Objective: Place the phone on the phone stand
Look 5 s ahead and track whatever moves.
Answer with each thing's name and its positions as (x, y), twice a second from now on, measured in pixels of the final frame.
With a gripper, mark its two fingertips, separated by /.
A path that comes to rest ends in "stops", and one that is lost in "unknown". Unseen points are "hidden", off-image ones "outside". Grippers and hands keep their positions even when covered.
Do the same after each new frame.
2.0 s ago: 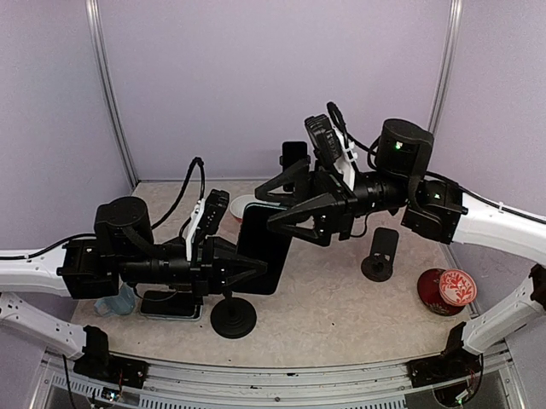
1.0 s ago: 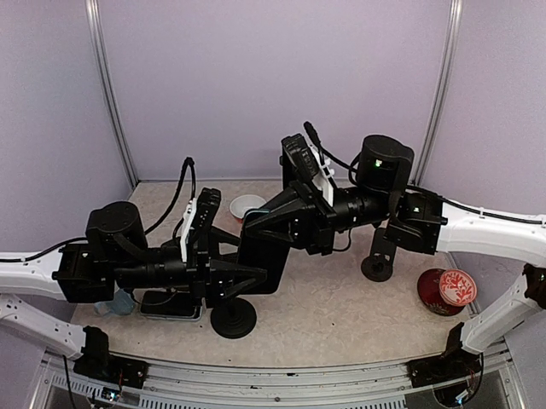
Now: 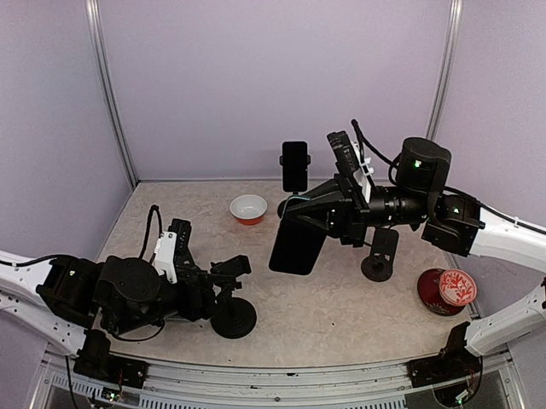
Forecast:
black phone with teal edge: (299, 235) (299, 235) (299, 235) (298, 236) (296, 239) (269, 277) (259, 295) (258, 298) (258, 305) (256, 305) (254, 300)
black clamp phone stand: (232, 298) (232, 298) (232, 298) (232, 298) (233, 298) (250, 303) (267, 312) (265, 313) (265, 313) (262, 311) (259, 307)
robot's left gripper: (208, 275)/(234, 280) (209, 268)/(227, 271) (217, 271)/(231, 274) (220, 274)/(230, 275) (222, 275)/(229, 277) (241, 285)/(245, 292) (252, 302)/(254, 312) (247, 302)/(248, 311) (247, 298)/(248, 307) (240, 287)/(242, 295) (239, 289)/(242, 297)
robot's right gripper: (287, 212)/(287, 208) (287, 212)/(287, 208) (287, 212)/(287, 208) (287, 212)/(287, 209) (287, 218)/(285, 214) (250, 263)/(247, 260) (244, 280)/(240, 277) (245, 280)/(241, 277) (242, 296)/(238, 294) (242, 283)/(239, 280) (243, 284)/(240, 281)

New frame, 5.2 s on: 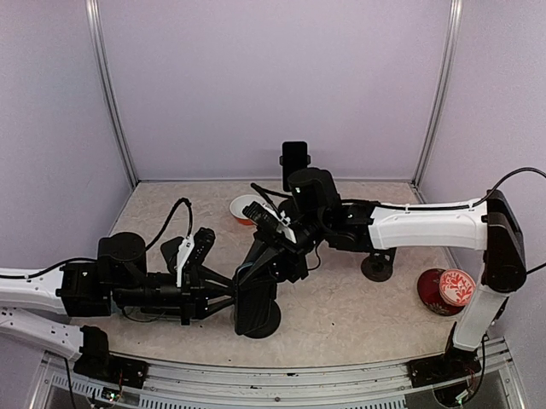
black phone with teal edge: (253, 298) (254, 291) (255, 285) (255, 284) (254, 276) (257, 265) stops
black clamp phone stand: (258, 305) (255, 303) (252, 300) (253, 299) (256, 295) (261, 289) stops
robot's left gripper: (238, 289)/(241, 297) (230, 282)/(232, 288) (235, 283)/(237, 288) (232, 277)/(236, 294) (209, 258)/(208, 285) (205, 260)/(206, 285) (205, 262)/(210, 285) (230, 286)/(245, 311) (241, 297)/(258, 322) (221, 284)/(231, 308) (203, 282)/(214, 304)
robot's right gripper: (242, 284)/(239, 281) (244, 272)/(242, 269) (241, 273)/(239, 270) (241, 272)/(239, 270) (239, 263)/(238, 260) (241, 249)/(241, 246) (250, 245)/(256, 228) (265, 224)/(285, 199) (262, 250)/(294, 226) (241, 247)/(282, 228) (225, 233)/(273, 221)

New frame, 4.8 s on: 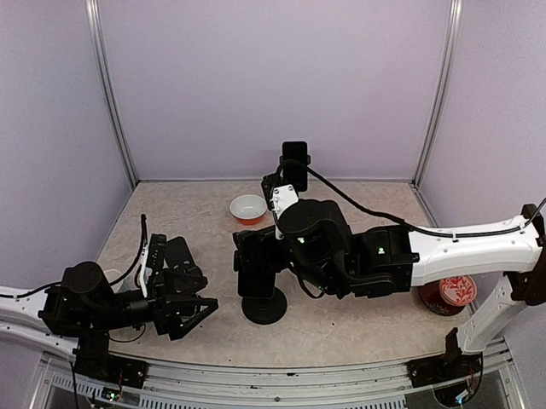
black phone with teal edge: (258, 264) (253, 265) (247, 264) (246, 263) (247, 264) (247, 264) (247, 265) (247, 268) (283, 232) (336, 168) (355, 156)
black clamp phone stand: (262, 288) (261, 288) (258, 288) (258, 288) (258, 288) (258, 288) (258, 288) (256, 289) (292, 259) (337, 196) (353, 183)
robot's left gripper: (206, 280)/(216, 303) (199, 281)/(210, 303) (197, 281)/(209, 302) (199, 283)/(211, 303) (200, 286)/(214, 306) (196, 281)/(210, 301) (197, 280)/(212, 300) stops
robot's right gripper: (234, 237)/(280, 223) (223, 241)/(269, 229) (237, 237)/(260, 232) (250, 228)/(269, 223) (289, 192)/(304, 190) (280, 193)/(304, 181) (254, 239)/(266, 220) (253, 248)/(255, 245) (288, 208)/(290, 206) (349, 147)/(350, 146) (370, 132)/(370, 131)

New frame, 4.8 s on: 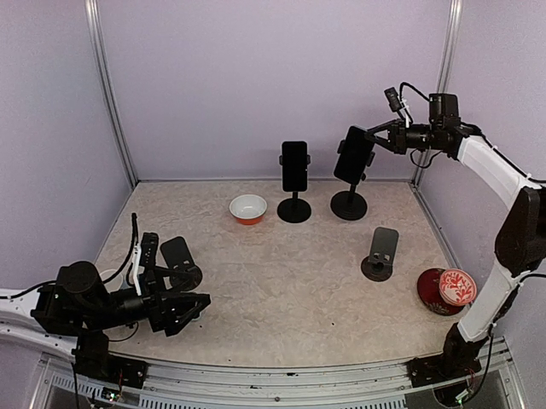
black phone with teal edge: (354, 155) (358, 158) (362, 163) (365, 168) stops
black clamp phone stand: (352, 182) (355, 184) (359, 188) (362, 193) stops
robot's left gripper: (195, 277)/(208, 298) (194, 278)/(208, 300) (193, 272)/(206, 296) (189, 270)/(201, 294) (181, 255)/(199, 278) (151, 219)/(177, 223) (147, 222)/(170, 219) (145, 235)/(168, 230) (152, 250)/(178, 242) (154, 258)/(181, 246) (158, 265)/(188, 253)
robot's right gripper: (366, 135)/(367, 134) (373, 141)/(374, 140) (371, 146)/(373, 145) (369, 127)/(377, 117) (342, 178)/(358, 158) (375, 214)/(403, 200) (384, 214)/(414, 208) (384, 222)/(412, 214) (396, 217)/(428, 213) (390, 225)/(420, 222) (390, 227)/(421, 225)

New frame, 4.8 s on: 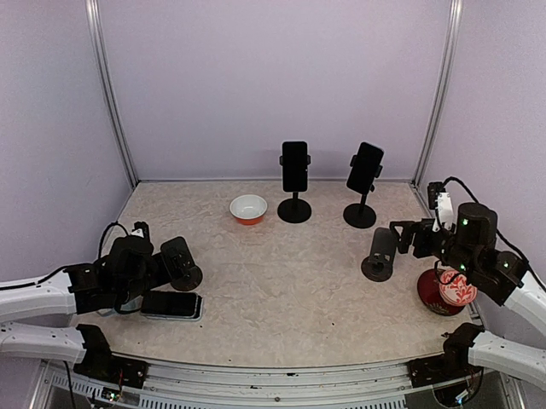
small dark folding phone stand: (182, 264) (182, 264) (182, 264) (184, 264) (189, 263) (191, 263) (191, 263) (191, 263) (192, 263) (192, 239) (187, 204)
robot's left gripper: (158, 267)/(187, 255) (159, 266)/(189, 254) (164, 259)/(196, 248) (164, 255)/(192, 248) (171, 252)/(189, 248) (170, 247)/(198, 242) (173, 249)/(204, 241) (176, 256)/(201, 248) (179, 252)/(186, 250) (189, 223)/(189, 223) (177, 181)/(178, 181)

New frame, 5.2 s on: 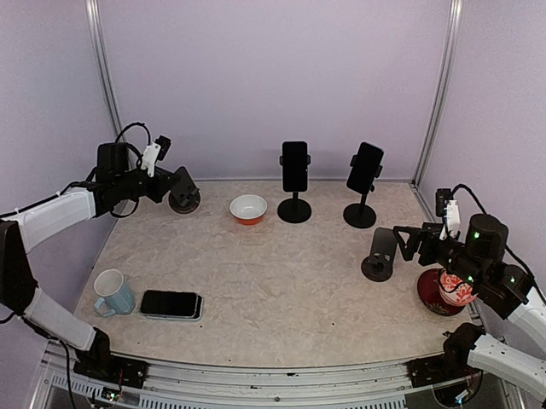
small dark folding phone stand: (183, 191) (193, 189) (197, 207) (196, 210) stops
robot's left gripper: (178, 178)/(178, 178) (189, 177)/(189, 177) (194, 197)/(194, 197) (191, 194)/(194, 200) (181, 190)/(195, 206) (165, 153)/(189, 170) (172, 189)/(202, 194) (162, 227)/(187, 223) (167, 254)/(193, 249) (165, 252)/(191, 247) (146, 244)/(170, 233)
robot's right gripper: (394, 229)/(422, 226) (394, 230)/(422, 226) (392, 231)/(421, 227) (392, 231)/(421, 228) (392, 231)/(421, 228) (392, 232)/(420, 228) (387, 236)/(416, 232) (384, 234)/(409, 227) (331, 252)/(348, 234) (266, 281)/(285, 251) (214, 310)/(222, 272)

